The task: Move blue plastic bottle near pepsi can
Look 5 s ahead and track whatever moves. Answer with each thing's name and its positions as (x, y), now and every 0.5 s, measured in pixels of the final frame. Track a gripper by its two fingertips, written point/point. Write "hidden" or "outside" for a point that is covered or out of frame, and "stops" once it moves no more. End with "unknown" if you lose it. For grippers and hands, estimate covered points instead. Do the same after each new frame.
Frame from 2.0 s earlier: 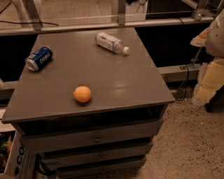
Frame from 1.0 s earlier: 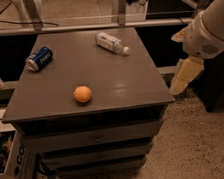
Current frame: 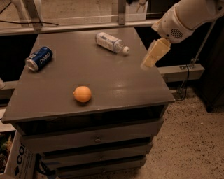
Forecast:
clear plastic bottle with white and blue label: (111, 43) (111, 43) (111, 43) (111, 43) (111, 43) (111, 43) (111, 43) (108, 43) (103, 42) (94, 47) (84, 53)
robot gripper with yellow fingers: (144, 68)/(152, 27) (141, 68)/(150, 28) (129, 65)/(142, 31) (119, 62)/(134, 33) (114, 58)/(128, 34) (109, 55)/(122, 35) (105, 53)/(118, 36) (106, 51)/(113, 39) (102, 50)/(109, 38) (94, 56)/(100, 43) (86, 62)/(90, 48)

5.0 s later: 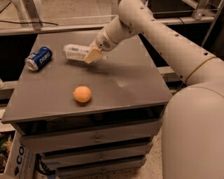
clear plastic bottle with white and blue label: (84, 53) (75, 56) (70, 56) (67, 57) (66, 59) (66, 61) stops
robot gripper with yellow fingers: (86, 62)/(90, 48) (79, 64)/(82, 49) (74, 65)/(76, 49) (71, 66)/(73, 49) (70, 67)/(72, 51) (70, 70)/(72, 53) (70, 70)/(72, 53) (69, 71)/(72, 53) (70, 76)/(74, 52) (76, 76)/(81, 44) (86, 70)/(93, 38)

